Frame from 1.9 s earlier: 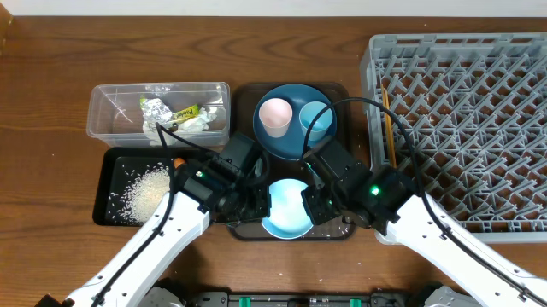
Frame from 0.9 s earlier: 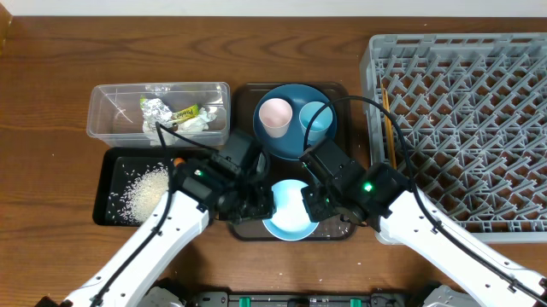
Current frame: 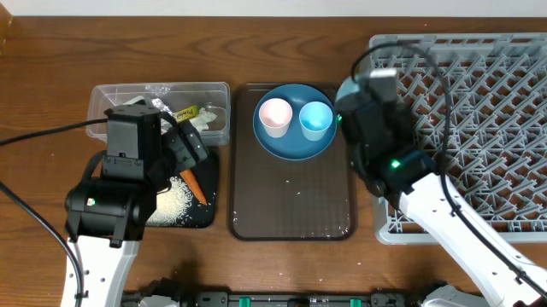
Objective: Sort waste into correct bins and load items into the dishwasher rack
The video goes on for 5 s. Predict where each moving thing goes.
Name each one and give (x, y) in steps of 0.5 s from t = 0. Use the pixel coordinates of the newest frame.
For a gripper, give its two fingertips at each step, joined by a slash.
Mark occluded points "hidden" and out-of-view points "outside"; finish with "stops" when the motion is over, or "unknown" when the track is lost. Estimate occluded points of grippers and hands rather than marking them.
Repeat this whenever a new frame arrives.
light blue bowl: (359, 98) (496, 31) (482, 45) (470, 55) (459, 62) (447, 69) (434, 75) (429, 75) (428, 74) stops
robot's right gripper: (402, 90)/(402, 90) (516, 39)/(516, 39) (511, 39)/(511, 39) (479, 46)/(479, 46) (462, 56)/(462, 56) (441, 64)/(452, 58) (417, 66)/(431, 56) (421, 68)/(438, 54) (503, 60)/(505, 60) (446, 71)/(448, 71) (414, 70)/(414, 70)

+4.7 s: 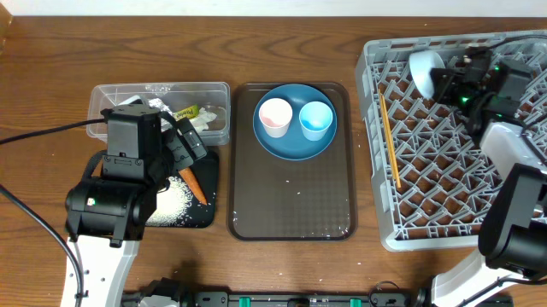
robot's left gripper: (152, 150)/(195, 128) (152, 150)/(195, 128) (152, 150)/(195, 128) (152, 149)/(195, 128) (152, 150)/(195, 128) (152, 149)/(195, 128) (152, 149)/(195, 128) (152, 150)/(195, 128) (152, 150)/(195, 128) (152, 150)/(195, 128) (171, 130)/(203, 114)
robot's right gripper: (429, 70)/(431, 70) (408, 70)/(408, 70) (383, 91)/(411, 94) (362, 139)/(391, 140) (375, 144)/(393, 143) (380, 149)/(381, 149) (379, 141)/(380, 141) (378, 137)/(379, 137) (372, 127)/(395, 126) (376, 123)/(423, 120) (376, 124)/(423, 121)

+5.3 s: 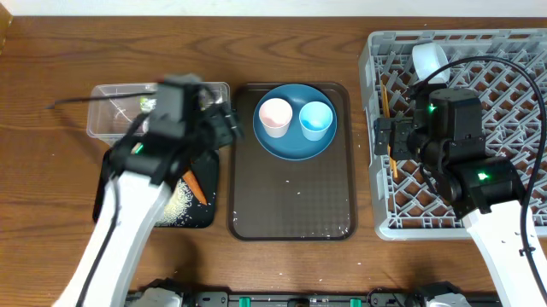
pink cup: (275, 117) (275, 117) (273, 113) (272, 110) (289, 117) (306, 124) (323, 134) (335, 149) (337, 142) (333, 143) (330, 157)
robot's left gripper: (215, 129)/(244, 116) (257, 123)/(276, 117) (261, 123)/(269, 120) (256, 112)/(257, 112) (278, 113)/(279, 113) (298, 127)/(298, 126) (301, 132)/(301, 131) (317, 149)/(317, 149) (318, 151)/(319, 150) (313, 153)/(314, 153) (312, 163)/(312, 163)
robot's right gripper: (376, 124)/(423, 121) (376, 124)/(423, 121) (376, 124)/(423, 121) (376, 124)/(423, 121) (376, 124)/(423, 121) (362, 143)/(405, 136) (347, 196)/(368, 162) (346, 209)/(358, 164) (346, 191)/(360, 152) (346, 194)/(364, 155) (345, 195)/(359, 150)

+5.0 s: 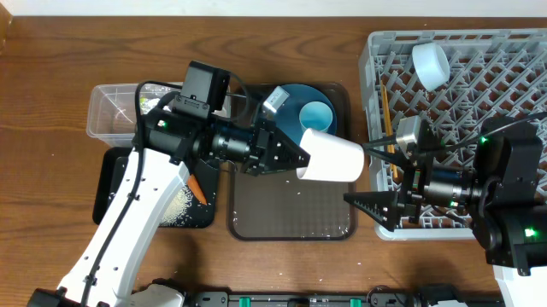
pink cup: (330, 157) (336, 164) (342, 170) (346, 174) (350, 173) (352, 167) (350, 163) (360, 154) (401, 143) (420, 142) (415, 148)
robot's left gripper: (312, 163)/(312, 163) (321, 171)/(322, 171) (322, 170)/(322, 170) (326, 173)/(326, 173) (333, 175)/(333, 175) (336, 171)/(336, 171) (325, 182)/(328, 182) (304, 167)/(312, 167) (259, 163)/(289, 161) (253, 162)/(291, 160) (252, 162)/(292, 160)
robot's right gripper: (345, 195)/(359, 150) (346, 197)/(355, 156) (348, 192)/(353, 164) (348, 191)/(355, 160) (347, 197)/(355, 164) (348, 192)/(355, 165) (348, 187)/(355, 159) (352, 177)/(364, 153) (408, 153)/(436, 150) (414, 148)/(440, 148) (409, 154)/(435, 155)

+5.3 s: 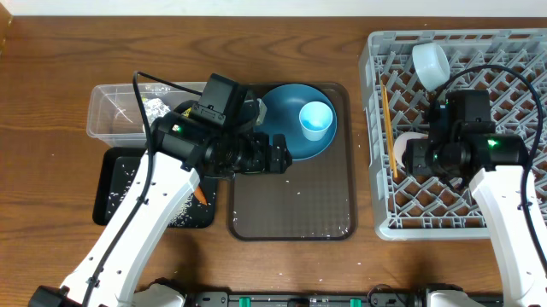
pink cup: (412, 151) (409, 152) (403, 159) stops
light blue cup: (315, 120) (315, 120) (315, 120) (315, 120) (315, 120) (315, 120) (315, 120) (317, 113) (319, 104) (325, 115) (328, 133)
robot's left gripper: (252, 162)/(292, 160) (252, 162)/(292, 160) (252, 162)/(292, 160) (252, 162)/(292, 160) (252, 162)/(292, 160) (263, 134)/(302, 134) (270, 107)/(303, 99) (289, 127)/(310, 121) (299, 122)/(300, 121) (318, 119)/(319, 119) (324, 141)/(325, 141)
robot's right gripper: (406, 158)/(431, 159) (404, 159)/(429, 160) (398, 159)/(434, 161) (398, 160)/(435, 163) (396, 156)/(440, 159) (396, 156)/(440, 159) (396, 156)/(440, 158) (396, 155)/(440, 158) (396, 155)/(440, 158) (396, 156)/(440, 158) (388, 161)/(431, 165)

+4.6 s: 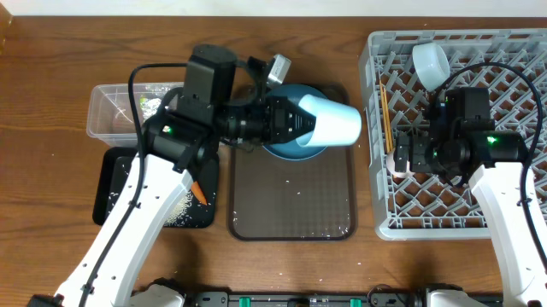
light blue cup: (327, 122) (328, 135) (310, 137) (320, 154) (329, 165) (336, 174) (341, 175) (340, 174) (338, 174) (337, 170) (334, 167)
robot's left gripper: (320, 126)/(321, 126) (324, 142)/(324, 142) (300, 137)/(301, 137) (321, 164)/(321, 164) (323, 167)/(324, 167) (330, 175)/(330, 175) (336, 176)/(336, 176) (335, 177)/(336, 178) (333, 186)/(335, 186) (333, 181)/(337, 182) (320, 174)/(328, 176)
robot's right gripper: (396, 156)/(440, 158) (377, 162)/(417, 164) (379, 167)/(401, 151) (366, 191)/(373, 155) (351, 211)/(354, 168) (351, 205)/(354, 171) (351, 206)/(354, 170) (351, 197)/(353, 172) (350, 196)/(352, 170) (349, 189)/(352, 164) (347, 180)/(352, 156)

